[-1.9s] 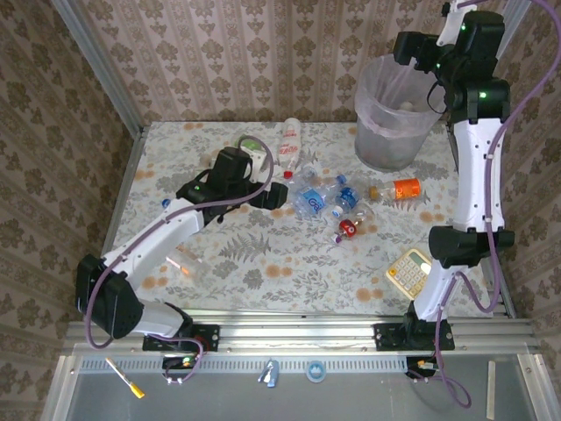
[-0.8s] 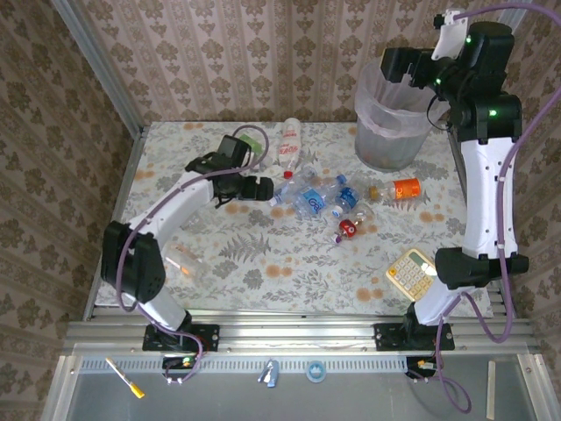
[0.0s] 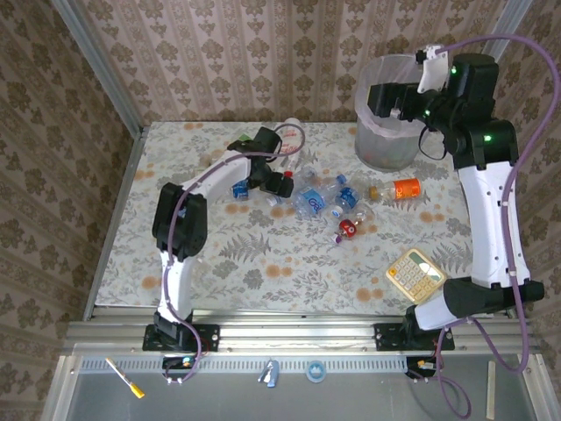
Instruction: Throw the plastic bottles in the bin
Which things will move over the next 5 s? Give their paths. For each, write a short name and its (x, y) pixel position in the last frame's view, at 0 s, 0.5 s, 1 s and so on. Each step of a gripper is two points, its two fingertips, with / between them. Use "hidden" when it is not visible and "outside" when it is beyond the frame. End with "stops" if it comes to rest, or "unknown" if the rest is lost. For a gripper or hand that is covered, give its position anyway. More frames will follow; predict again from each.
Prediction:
clear unlabeled plastic bottle: (293, 186) (293, 186) (293, 184) (293, 183) (292, 176) (290, 168) (297, 153) (307, 147) (313, 143) stops
robot's left gripper: (264, 187)/(286, 193) (272, 189)/(290, 196) (269, 192)/(285, 199) (270, 195)/(285, 202) (270, 199)/(282, 204) (266, 187)/(278, 192) (270, 169)/(283, 176) (280, 157)/(292, 167) (285, 151)/(297, 161) (287, 151)/(299, 162) (287, 150)/(304, 166)
robot's right gripper: (374, 90)/(409, 88) (374, 93)/(410, 90) (373, 97)/(408, 95) (371, 102)/(405, 99) (370, 106)/(404, 103) (369, 105)/(402, 102) (360, 103)/(389, 104) (336, 108)/(353, 116) (324, 122)/(338, 130) (321, 132)/(334, 137) (323, 135)/(333, 138)

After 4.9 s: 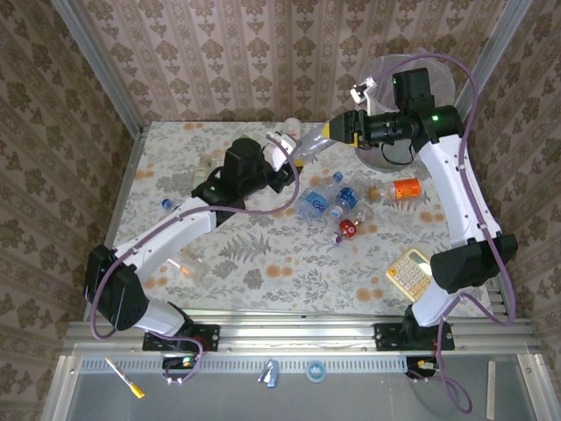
clear unlabeled plastic bottle: (316, 143) (316, 147) (321, 140) (378, 84) (461, 39) (482, 26) (470, 16) hidden hidden hidden hidden
robot's left gripper: (288, 152)/(300, 163) (285, 148)/(311, 172) (282, 151)/(308, 175) (259, 160)/(289, 177) (250, 160)/(282, 174) (249, 161)/(280, 174) (247, 162)/(278, 174) (245, 168)/(276, 179) (248, 170)/(278, 180) (257, 175)/(285, 186) (272, 181)/(298, 190)
robot's right gripper: (323, 135)/(333, 139) (327, 134)/(336, 136) (334, 128)/(343, 130) (384, 83)/(396, 84) (463, 47)/(483, 50) (482, 39)/(503, 42) (467, 33)/(488, 36) (417, 52)/(447, 64) (427, 40)/(463, 54) (416, 46)/(451, 59) (409, 61)/(443, 71)

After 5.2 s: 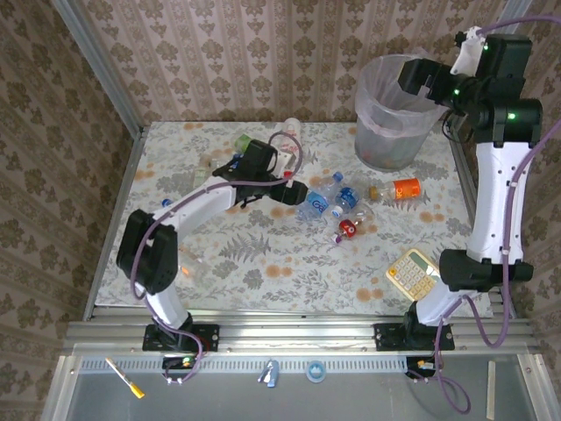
light-blue-label bottle with blue cap: (317, 198) (317, 198) (319, 197) (317, 194) (316, 193) (318, 194) (320, 195) (316, 192) (310, 188) (310, 170) (318, 168)
robot's left gripper: (279, 184)/(303, 193) (289, 198)/(312, 206) (287, 206)/(309, 214) (289, 206)/(311, 213) (286, 195)/(310, 203) (294, 193)/(317, 200) (295, 201)/(315, 208) (297, 204)/(310, 209) (288, 206)/(299, 211) (283, 185)/(294, 190) (293, 182)/(303, 188)
robot's right gripper: (406, 72)/(440, 82) (396, 94)/(428, 103) (394, 97)/(426, 106) (391, 100)/(421, 108) (387, 103)/(418, 110) (383, 107)/(414, 112) (380, 108)/(410, 113) (379, 113)/(409, 117) (372, 117)/(400, 120) (355, 124)/(379, 127) (341, 134)/(361, 138)

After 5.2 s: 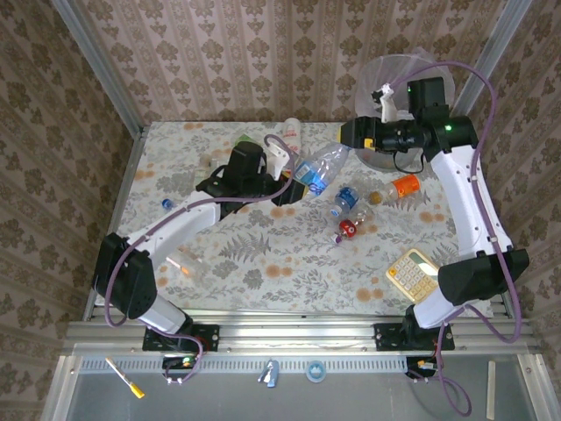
light-blue-label bottle with blue cap: (322, 169) (324, 169) (325, 169) (326, 169) (328, 169) (340, 140) (430, 44) (434, 41) (437, 38) hidden hidden
robot's left gripper: (297, 182)/(306, 189) (302, 180)/(311, 186) (303, 180)/(311, 187) (303, 181)/(311, 187) (299, 175)/(319, 191) (278, 164)/(301, 177) (270, 160)/(295, 172) (268, 159)/(293, 170) (266, 160)/(291, 171) (260, 166)/(286, 174) (245, 173)/(274, 177)
robot's right gripper: (338, 137)/(357, 141) (338, 148)/(355, 151) (340, 148)/(353, 151) (342, 148)/(350, 150) (343, 149)/(350, 150) (362, 121)/(371, 121) (445, 55)/(461, 55) (462, 43)/(478, 44) (451, 14)/(473, 17) (423, 51)/(457, 58) (424, 45)/(463, 51)

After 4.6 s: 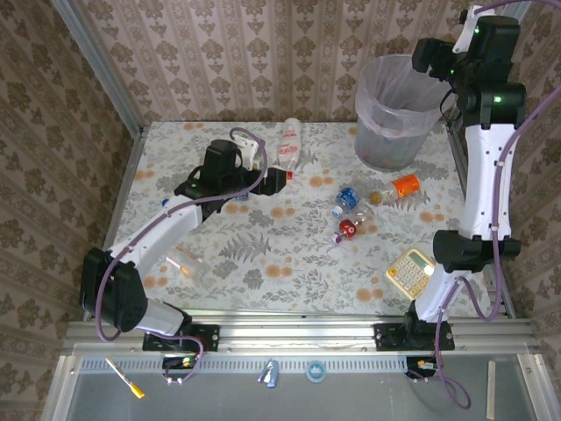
dark-blue-label bottle with white cap: (232, 190) (232, 190) (232, 190) (232, 191) (233, 192) (236, 193) (238, 194) (261, 176) (284, 158) (309, 154) (320, 154)
robot's left gripper: (257, 167)/(284, 174) (242, 172)/(271, 176) (225, 178)/(253, 184) (214, 183)/(238, 193) (218, 183)/(239, 194) (228, 203)/(246, 213) (231, 210)/(245, 217) (244, 192)/(258, 201) (272, 175)/(286, 189) (300, 165)/(312, 183) (310, 167)/(321, 186)
robot's right gripper: (425, 48)/(461, 54) (422, 47)/(461, 53) (414, 58)/(452, 62) (410, 67)/(447, 71) (409, 73)/(447, 75) (405, 78)/(443, 79) (403, 81)/(441, 81) (397, 84)/(433, 83) (376, 90)/(400, 93) (335, 119)/(352, 123) (329, 124)/(342, 128)

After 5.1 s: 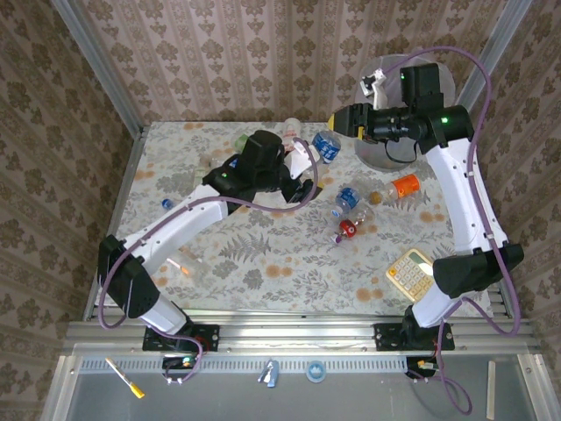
dark-blue-label bottle with white cap: (322, 154) (323, 155) (323, 156) (323, 153) (350, 129) (443, 66) (472, 45) (453, 38) (410, 95) (401, 110) (401, 110)
robot's left gripper: (310, 167)/(321, 186) (312, 169)/(323, 188) (311, 165)/(325, 190) (307, 159)/(325, 188) (295, 157)/(316, 184) (291, 156)/(313, 182) (291, 156)/(314, 181) (292, 158)/(314, 182) (299, 165)/(322, 188) (312, 178)/(331, 199) (329, 200)/(344, 219)
robot's right gripper: (329, 125)/(341, 129) (330, 127)/(339, 130) (332, 128)/(337, 129) (332, 124)/(338, 126) (363, 98)/(372, 98) (462, 55)/(476, 57) (491, 42)/(506, 46) (479, 18)/(493, 22) (424, 47)/(454, 56) (423, 42)/(458, 49) (416, 50)/(451, 57)

